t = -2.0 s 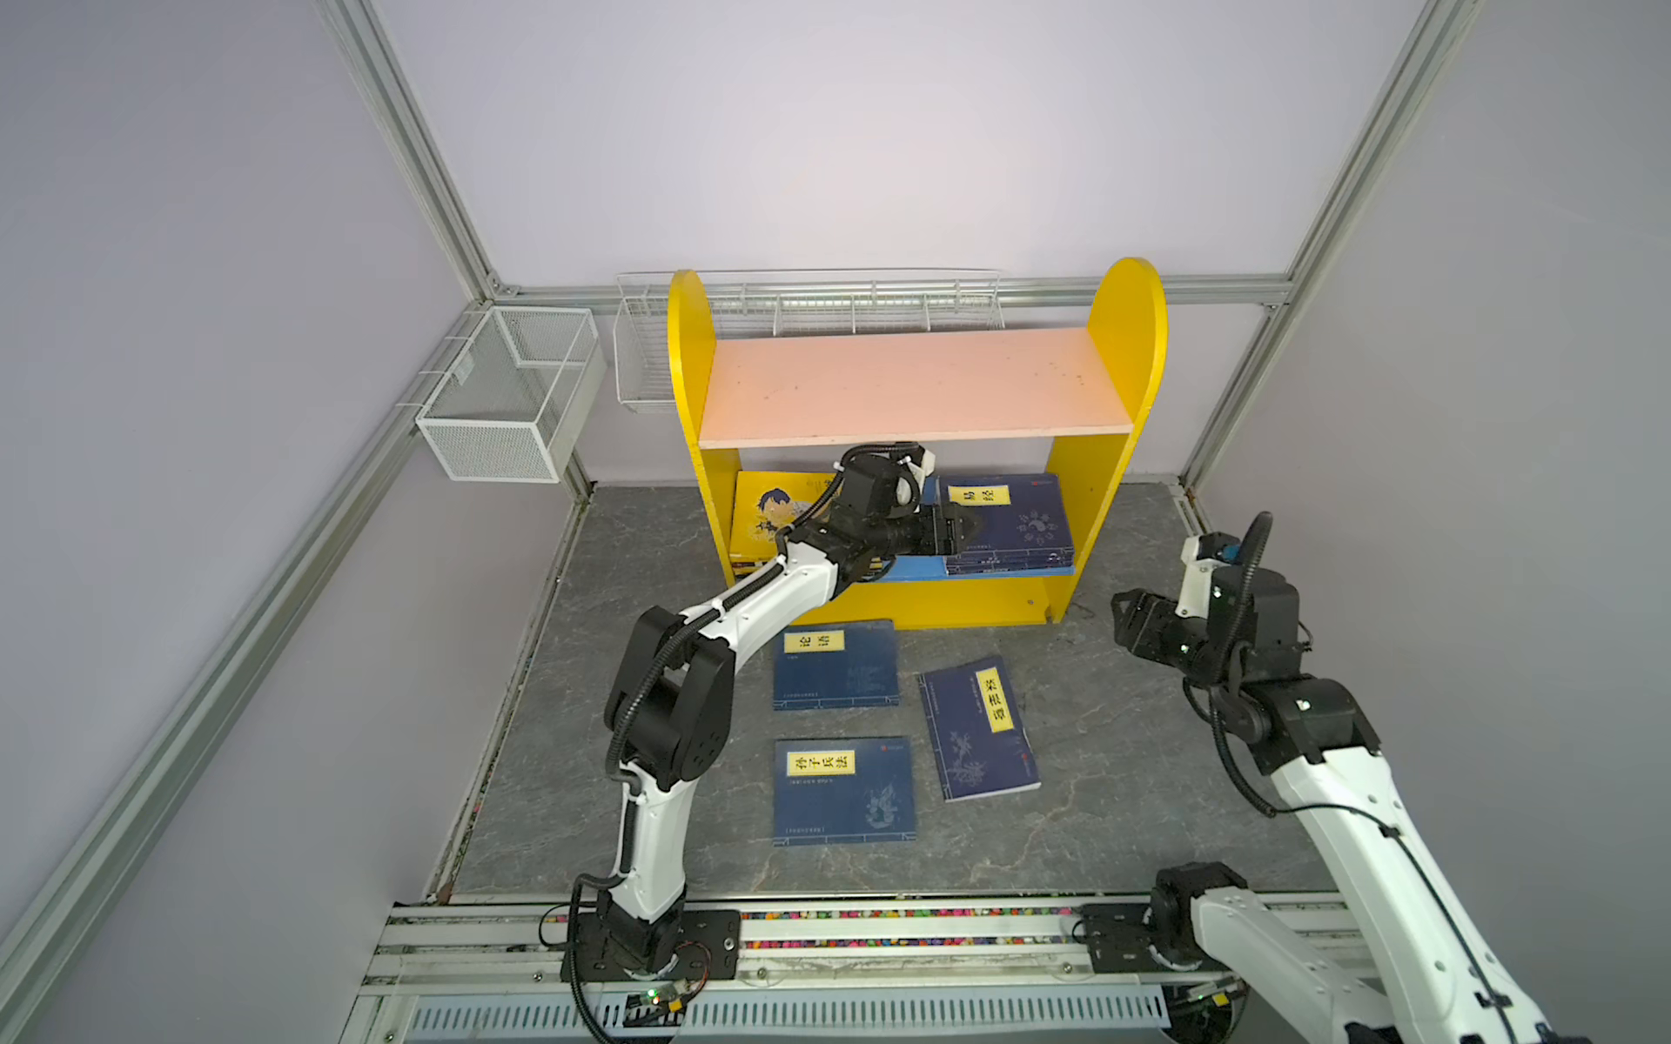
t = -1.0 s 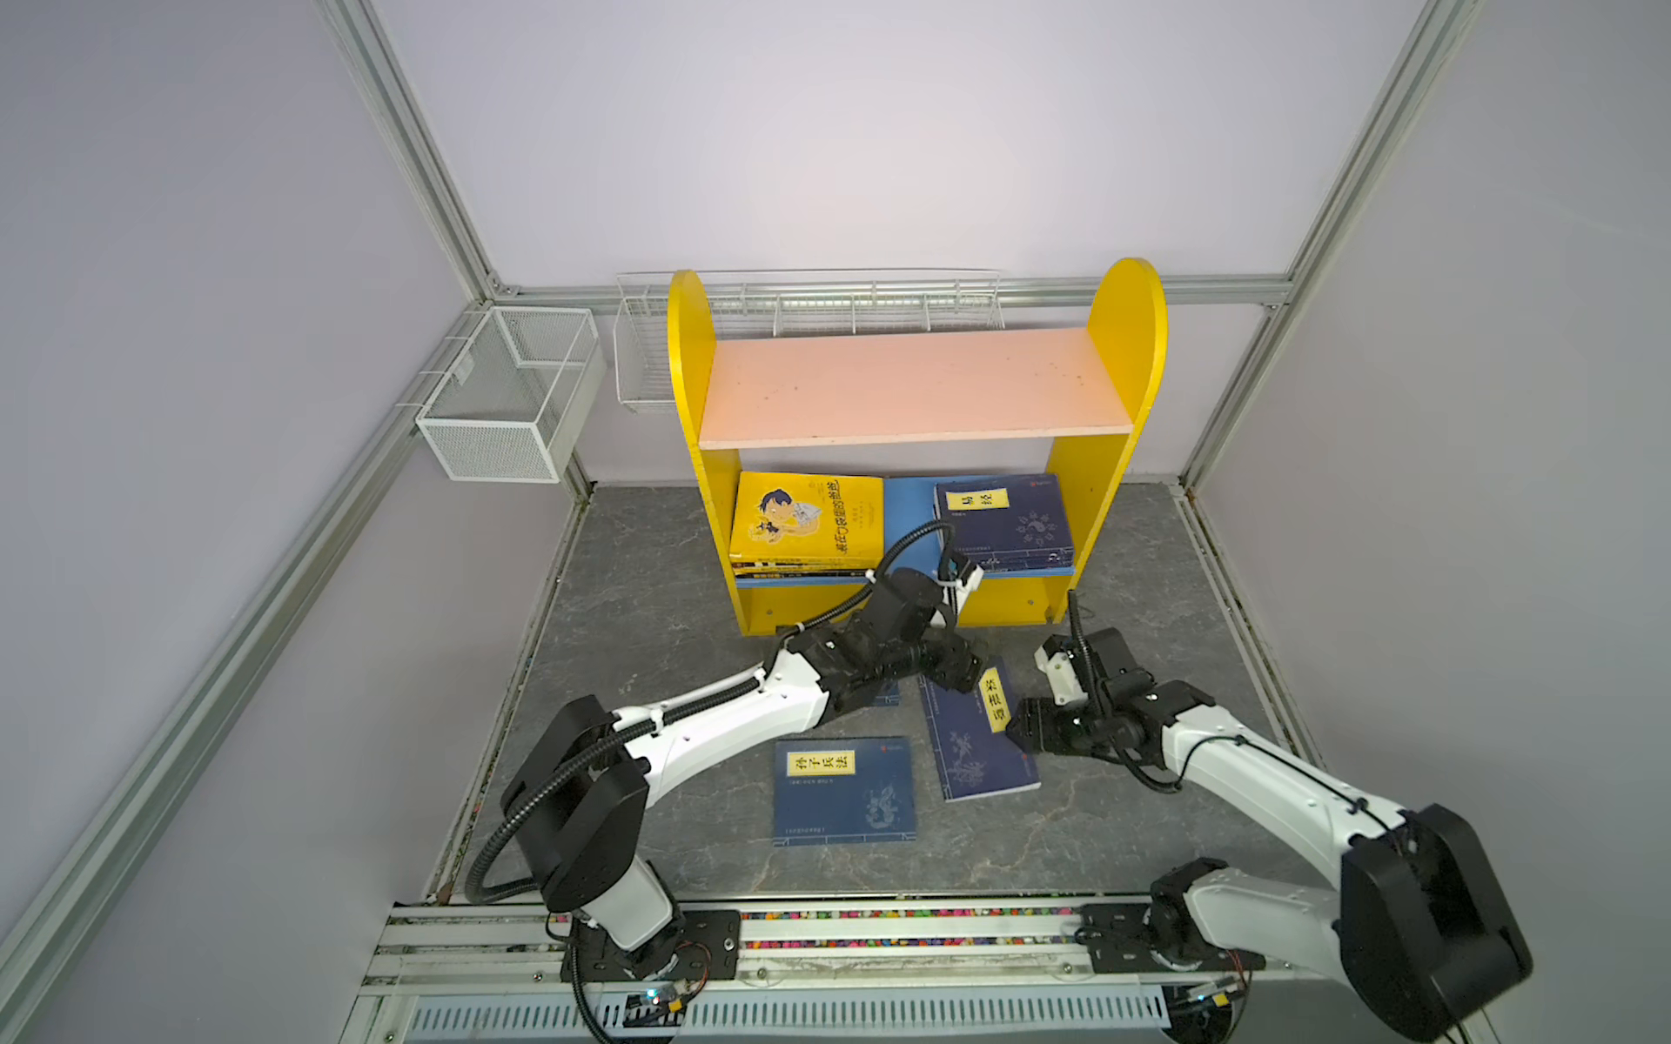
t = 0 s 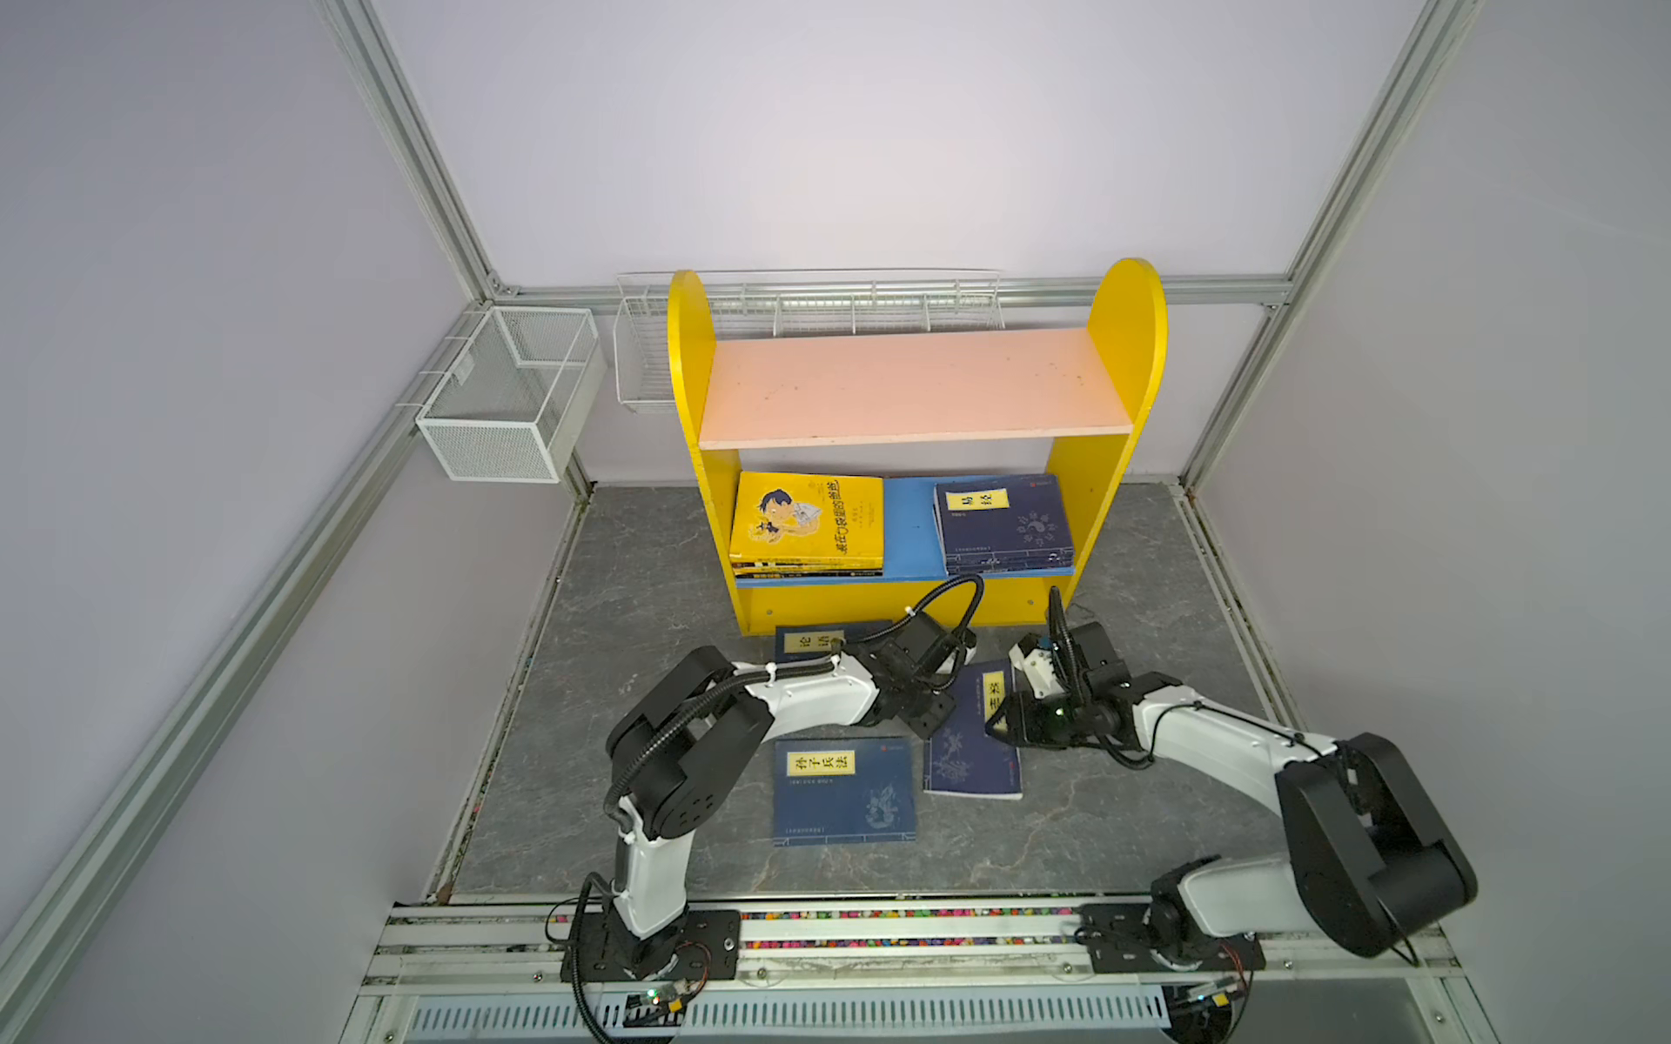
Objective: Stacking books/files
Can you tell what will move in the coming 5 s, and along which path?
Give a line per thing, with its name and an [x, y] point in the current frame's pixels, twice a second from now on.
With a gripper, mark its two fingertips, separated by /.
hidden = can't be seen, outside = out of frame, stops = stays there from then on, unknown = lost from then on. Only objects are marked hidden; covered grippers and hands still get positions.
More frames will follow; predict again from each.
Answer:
dark purple-blue book with yellow label: [974, 728] [963, 705] [956, 697] [946, 662] [935, 609] [923, 555] [924, 533] [916, 534] [945, 554] stops
robot's left gripper: [929, 698]/[947, 715] [917, 678]/[947, 704] [863, 609]/[911, 640] [901, 660]/[926, 684] [924, 626]/[928, 628] [893, 556]/[896, 555] [893, 537]/[895, 536] [884, 546]/[897, 540] [836, 549]/[863, 537] [878, 578]/[892, 573] [899, 577]/[903, 577]
robot's right gripper: [985, 729]/[1006, 731] [982, 703]/[987, 703] [980, 677]/[982, 674] [974, 690]/[975, 687] [1005, 651]/[1032, 641] [1010, 614]/[1028, 620] [968, 583]/[977, 586] [965, 558]/[966, 559] [1003, 566]/[1004, 566] [1008, 575]/[1008, 576] [1013, 572]/[1018, 575]

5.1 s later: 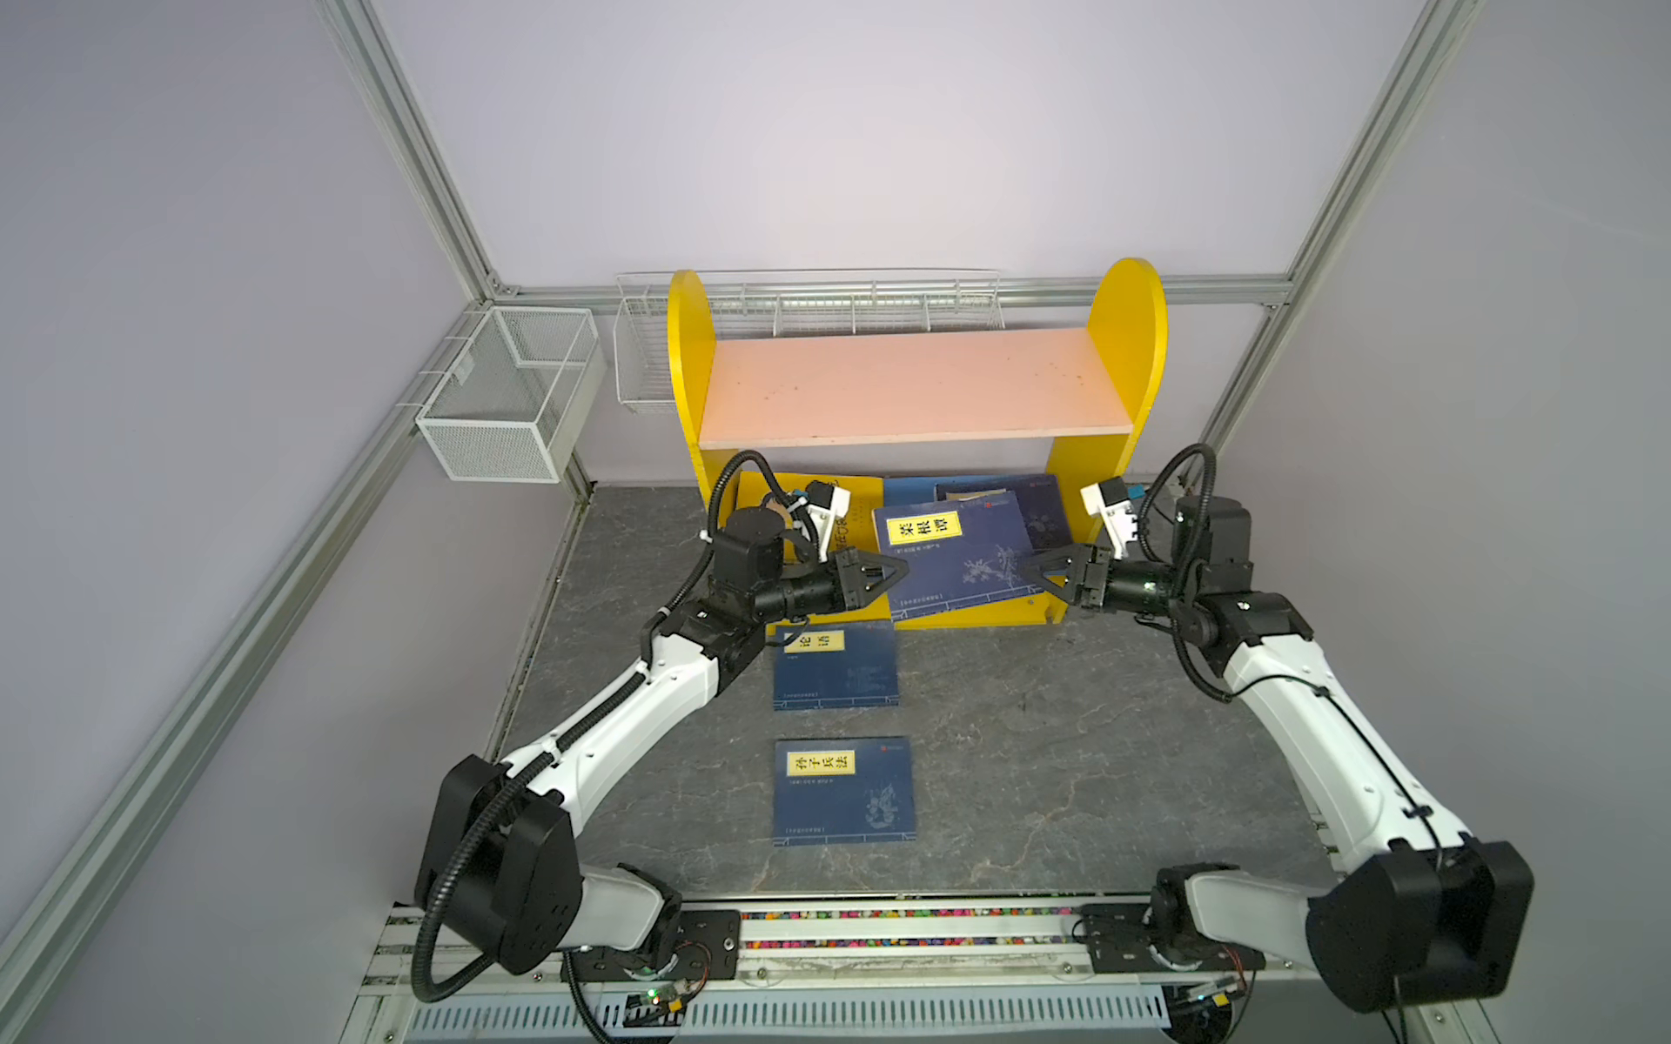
dark purple-blue book with yellow label: [958, 553] [982, 509] [1002, 505] [1017, 499] [1010, 485] [1003, 472] [1008, 481] stops
robot's left gripper: [900, 568]/[904, 568] [934, 522]/[938, 521] [981, 509]/[985, 509] [971, 513]/[975, 513] [948, 515]/[952, 514] [966, 488]/[970, 487] [977, 498]/[981, 497] [953, 495]/[992, 488] [932, 498]/[985, 488] stops
robot's right gripper: [1018, 567]/[1031, 572] [1087, 579]/[1115, 594] [1089, 591]/[1119, 605] [1088, 600]/[1117, 614] [1089, 597]/[1118, 610] [1090, 597]/[1118, 610] [1090, 597]/[1118, 610] [1089, 600]/[1115, 612] [1089, 600]/[1116, 612] [1087, 604]/[1112, 616] [1060, 619]/[1088, 626]

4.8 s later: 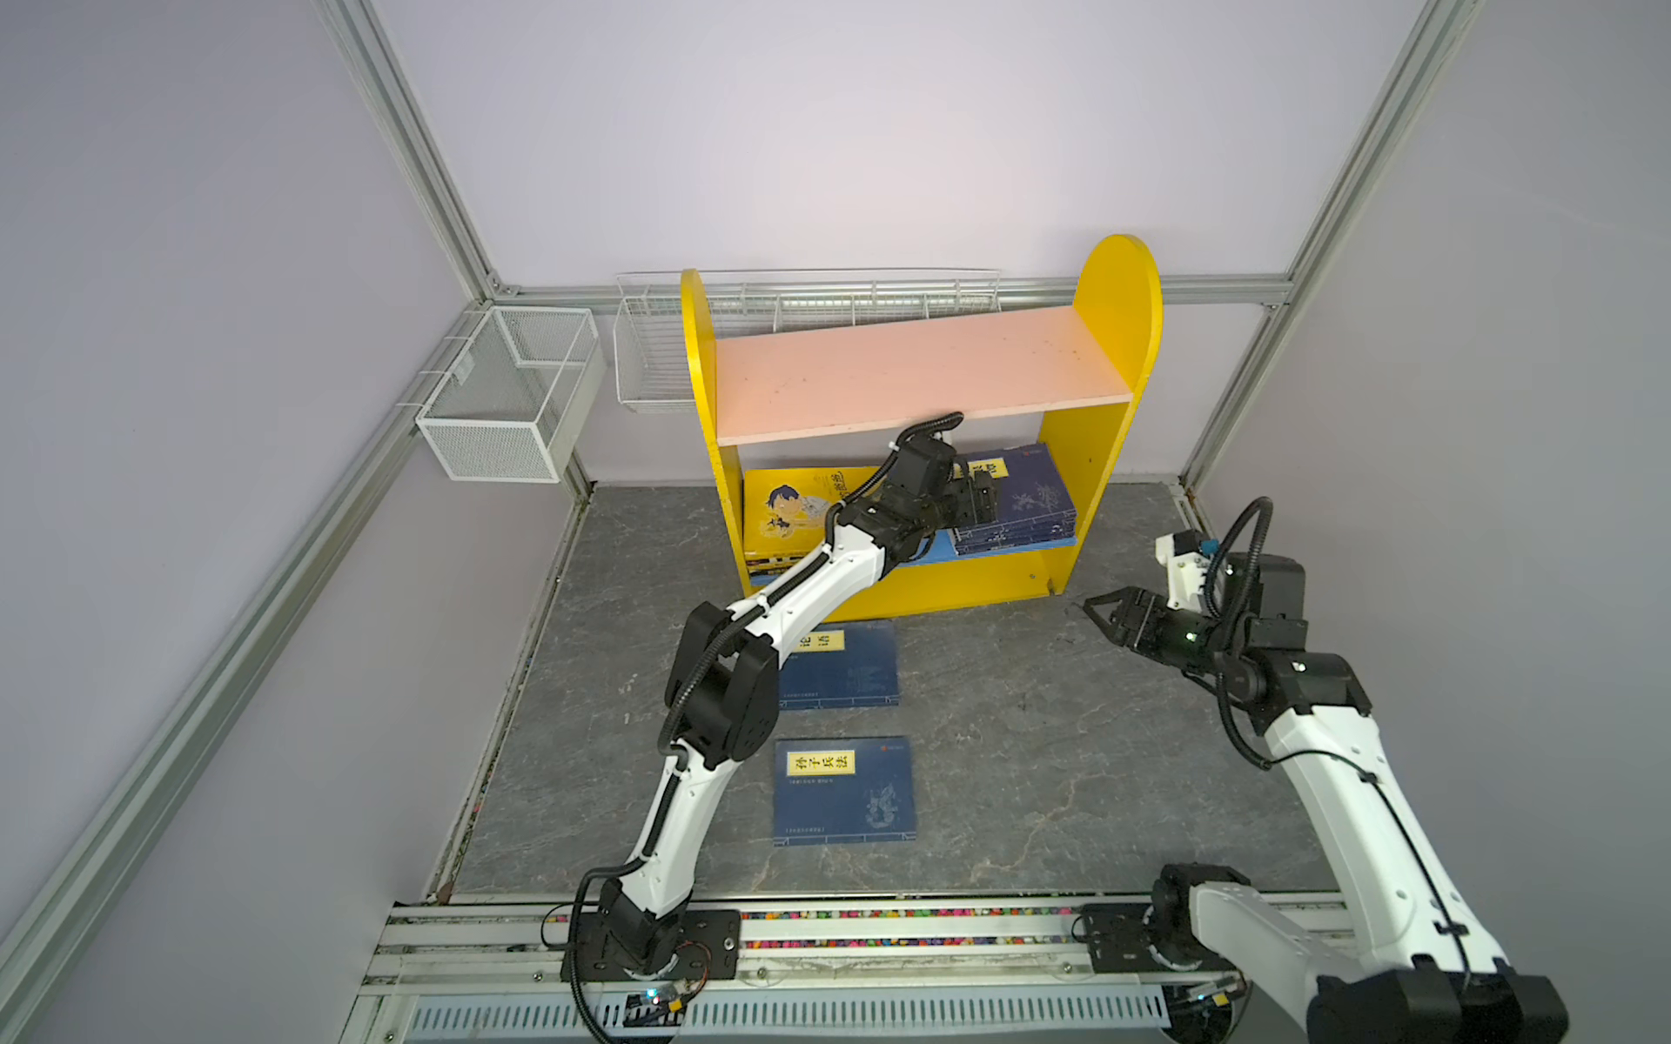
blue book with long yellow label: [843, 788] [843, 788] [843, 788] [842, 790] [848, 789] [886, 777] [901, 773] [892, 764] [878, 735] [902, 663] [913, 645]
robot's left gripper: [946, 494]/[1001, 488] [888, 521]/[952, 521] [751, 702]/[817, 708] [754, 776]/[816, 776] [780, 779]/[812, 778] [841, 731]/[857, 732] [828, 718]/[864, 718] [829, 752]/[850, 753] [820, 750]/[843, 751] [798, 675]/[840, 655] [845, 680]/[861, 668]
robot's right gripper: [1085, 605]/[1111, 617] [955, 701]/[982, 692] [893, 776]/[920, 759] [880, 779]/[906, 761] [876, 756]/[898, 744] [913, 706]/[915, 706] [943, 750]/[973, 739] [935, 780]/[960, 772] [921, 713]/[926, 712] [948, 652]/[951, 651] [969, 635]/[971, 635]

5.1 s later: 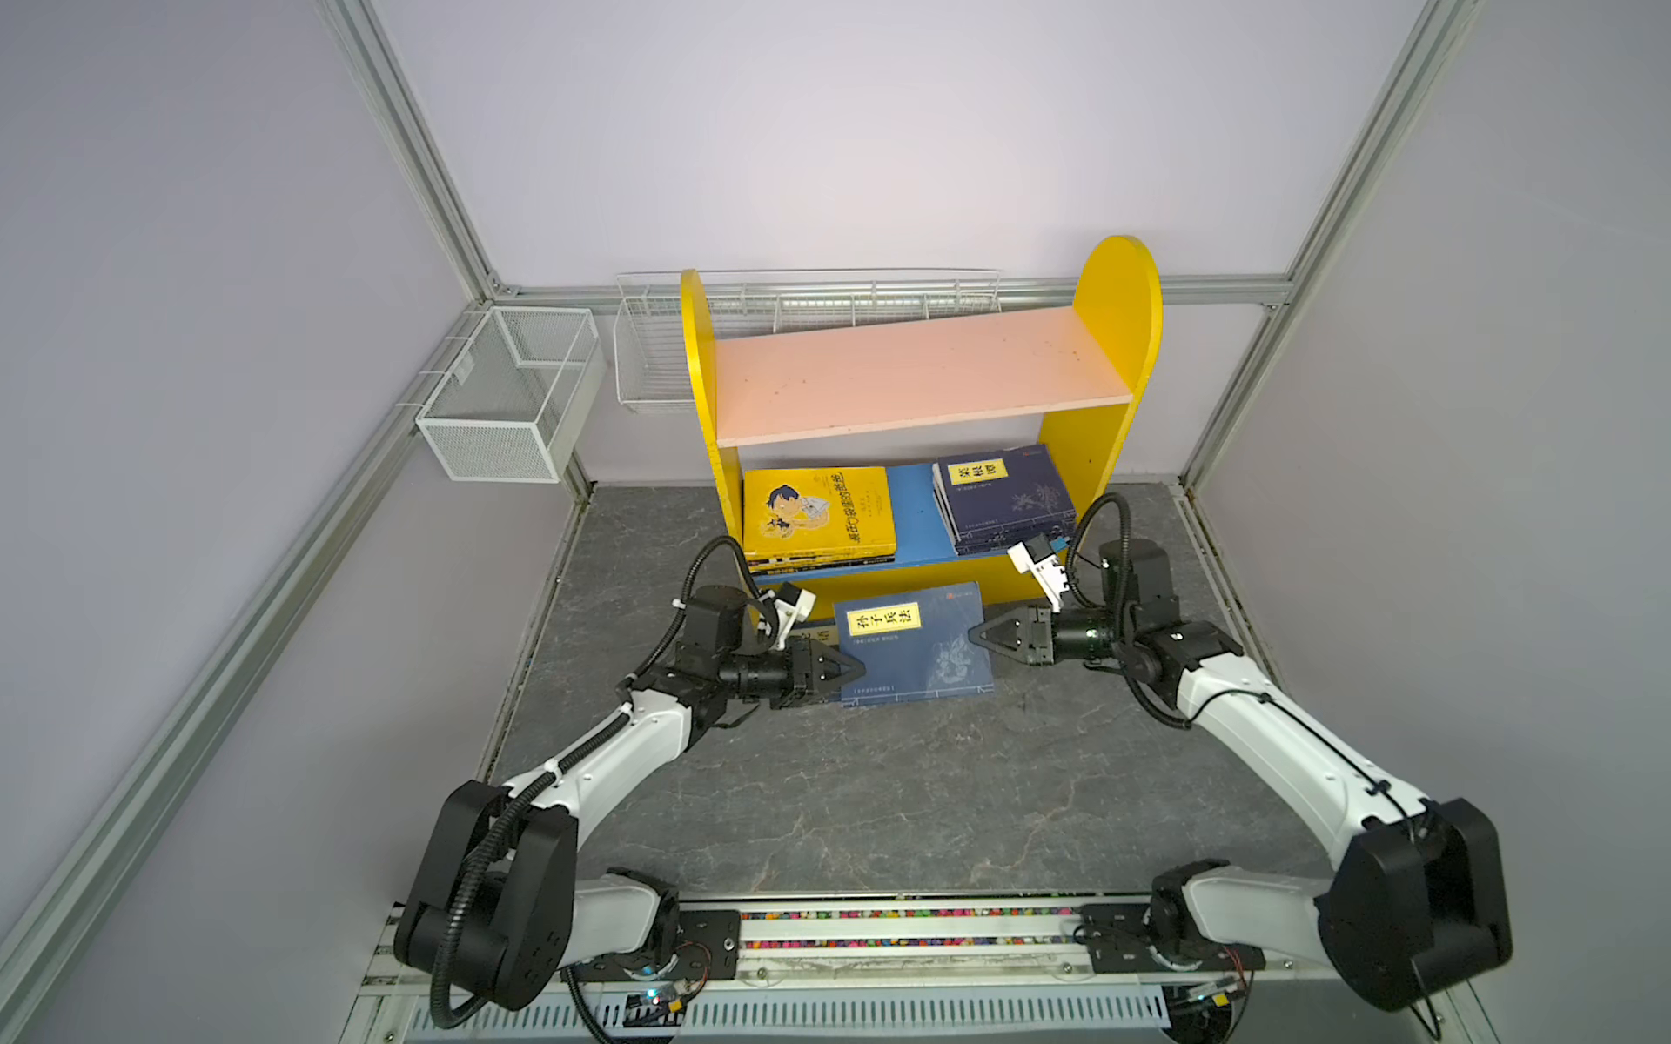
blue book with long yellow label: [914, 645] [924, 574] [970, 507] [1004, 481] [1012, 473] [1010, 478] stops
robot's left gripper: [853, 677]/[862, 670] [868, 602]/[870, 601] [929, 521]/[932, 520] [962, 502]/[966, 501] [975, 497]/[978, 496] [962, 501]/[983, 496] [932, 509]/[985, 497] [848, 578]/[911, 576] [738, 636]/[798, 618] [754, 689]/[811, 676] [765, 677]/[818, 664]
robot's right gripper: [969, 635]/[971, 635] [1022, 605]/[1044, 613] [1081, 605]/[1112, 617] [1083, 615]/[1115, 627] [1085, 620]/[1118, 633] [1084, 625]/[1117, 637] [1083, 625]/[1116, 637] [968, 695]/[1000, 688] [917, 681]/[951, 671] [889, 691]/[921, 683] [873, 686]/[904, 678]

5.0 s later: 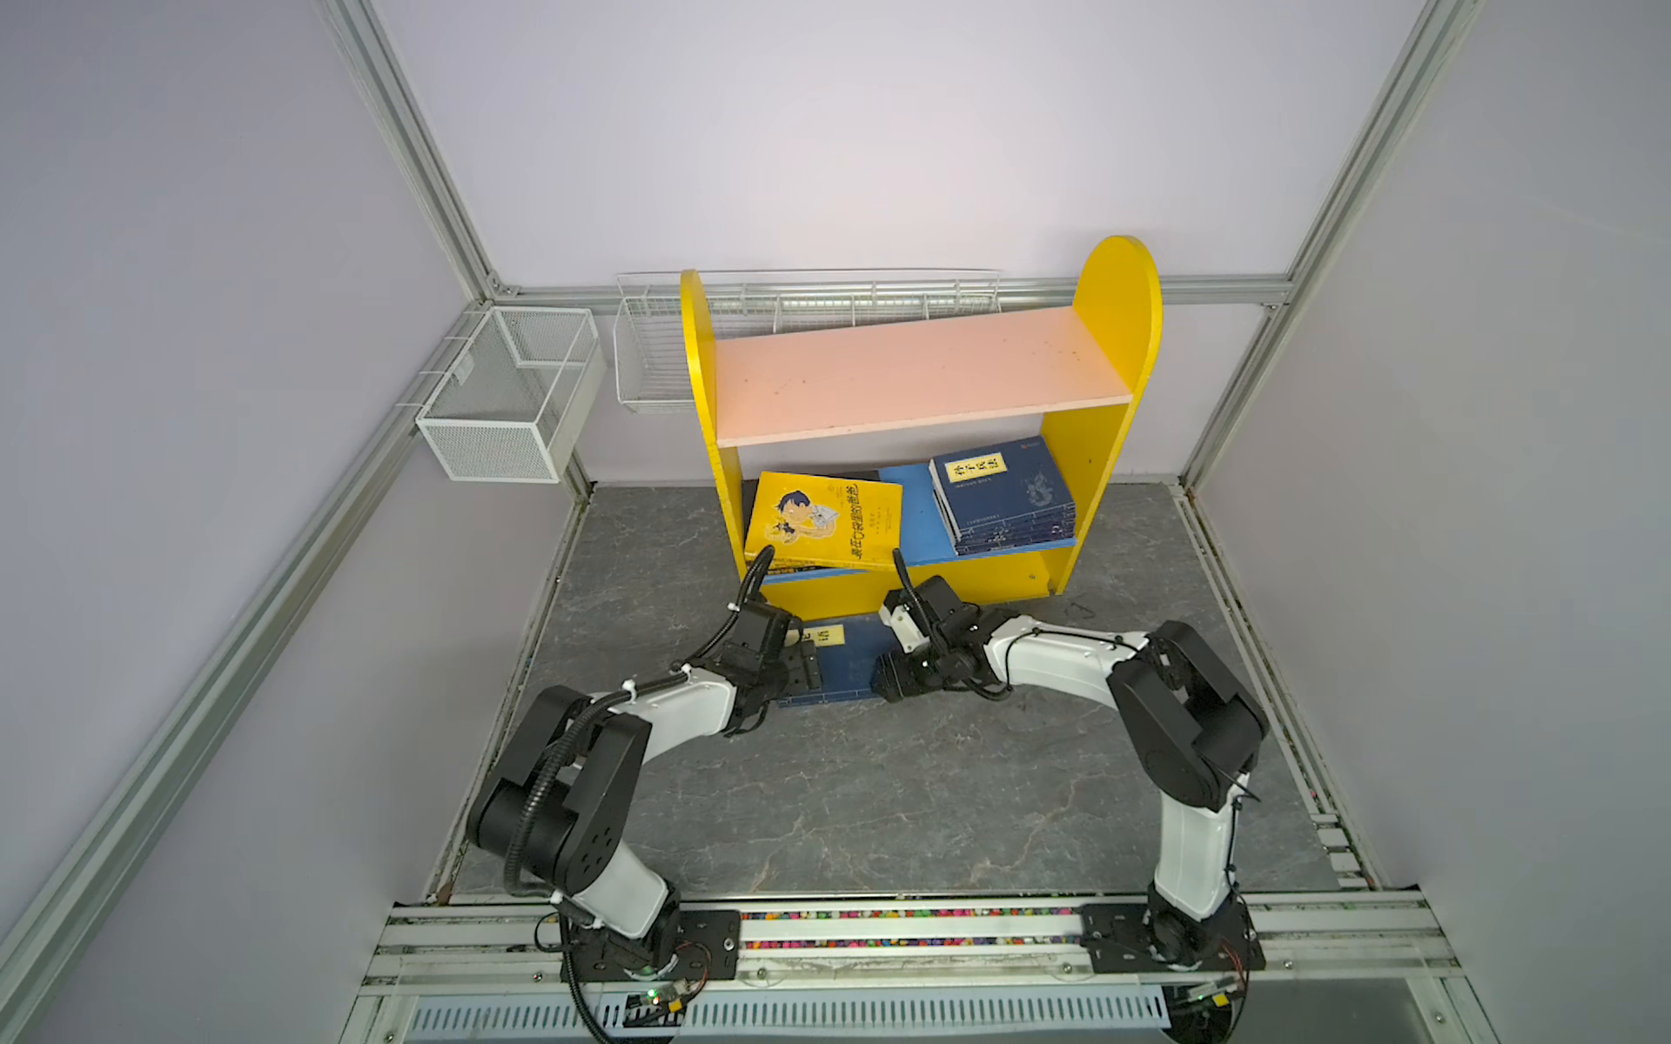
blue book with short yellow label: [838, 658] [830, 658] [824, 661] [825, 665] [850, 674] [875, 684] [877, 678] [877, 670] [928, 624] [936, 613] [928, 571]
robot's left gripper: [765, 677]/[818, 664] [775, 672]/[823, 663] [773, 676]/[820, 670] [780, 679]/[825, 673] [798, 680]/[845, 676] [807, 692]/[852, 688] [818, 690]/[852, 690] [820, 687]/[855, 688] [817, 646]/[862, 639] [872, 647]/[888, 641] [877, 607]/[880, 606]
robot's right gripper: [873, 686]/[904, 678] [863, 684]/[890, 679] [855, 656]/[874, 652] [870, 643]/[875, 642] [910, 660]/[913, 659] [929, 690]/[960, 688] [907, 677]/[934, 677] [907, 663]/[911, 663] [974, 613]/[976, 612] [977, 610]/[979, 610] [1024, 580]/[1048, 585]

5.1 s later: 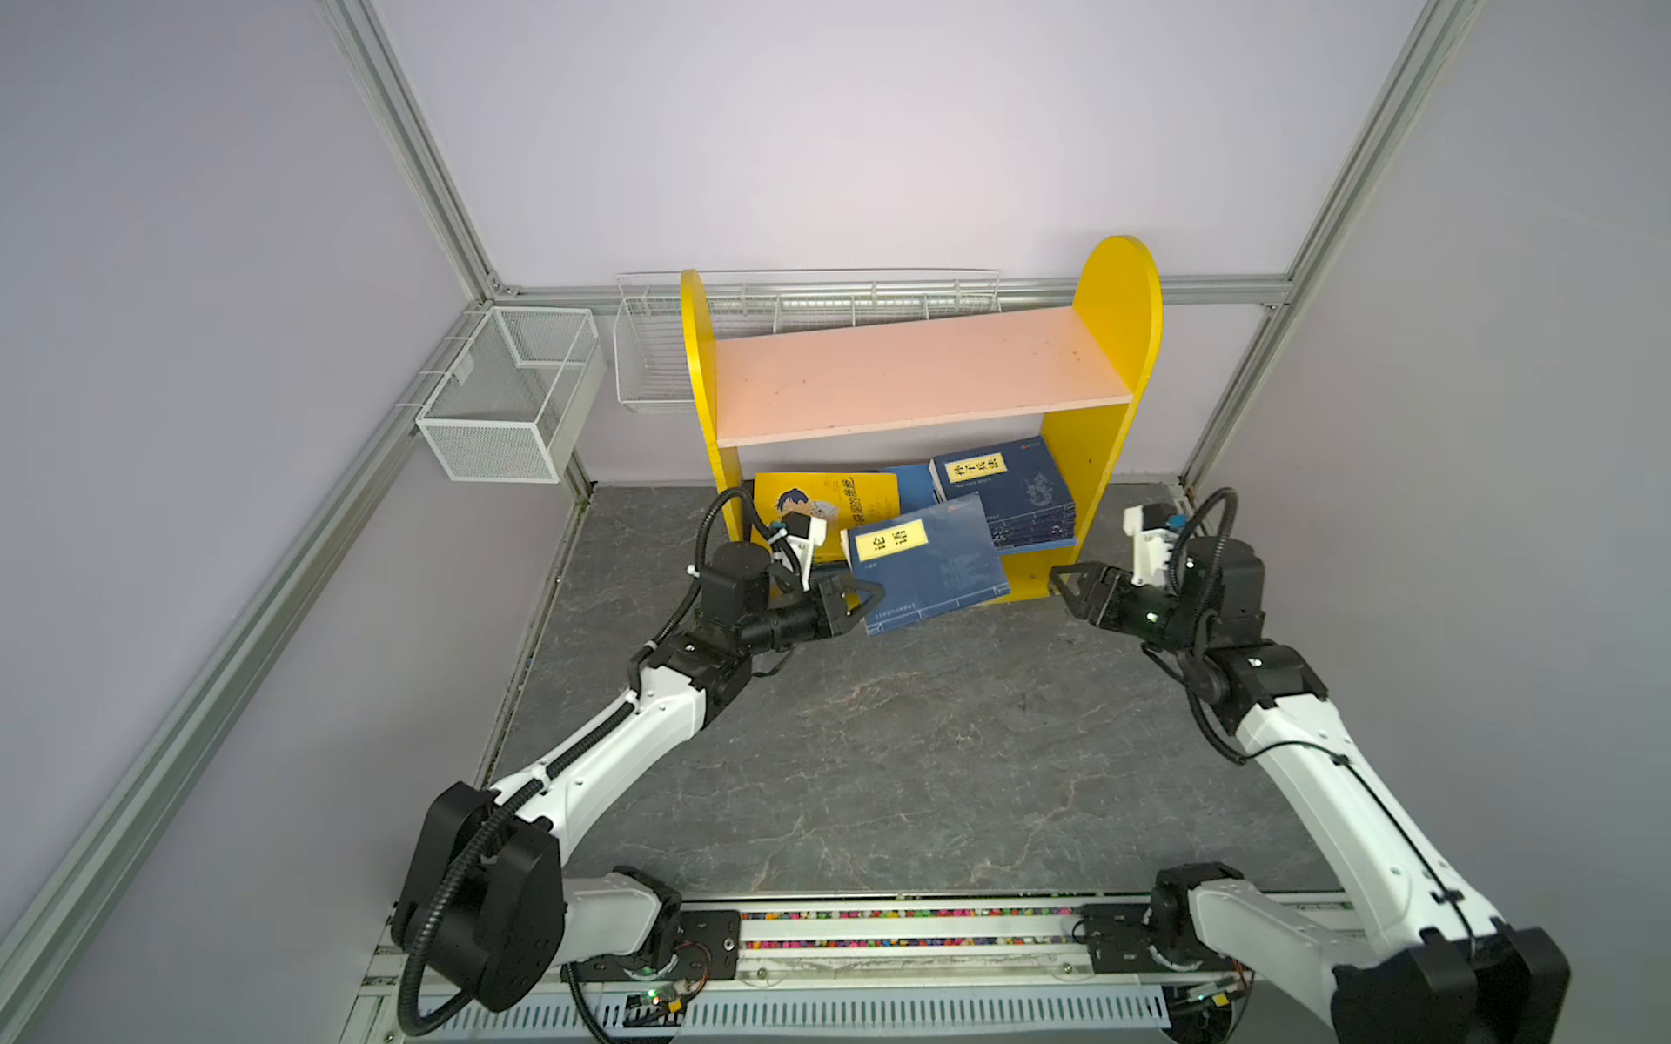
blue book with short yellow label: [927, 564] [963, 512] [993, 475] [1009, 465] stops
robot's left gripper: [877, 592]/[880, 591] [934, 509]/[938, 509] [953, 503]/[956, 503] [975, 493]/[978, 493] [951, 494]/[994, 491] [934, 487]/[993, 485] [892, 497]/[956, 501] [726, 585]/[792, 560] [649, 640]/[708, 596] [657, 643]/[717, 601] [670, 644]/[729, 605]
robot's right gripper: [1052, 571]/[1080, 579] [1110, 592]/[1144, 607] [1109, 601]/[1143, 616] [1107, 611]/[1142, 626] [1104, 611]/[1136, 624] [1099, 613]/[1132, 625] [988, 633]/[1020, 626] [898, 608]/[926, 599] [873, 573]/[898, 562] stops

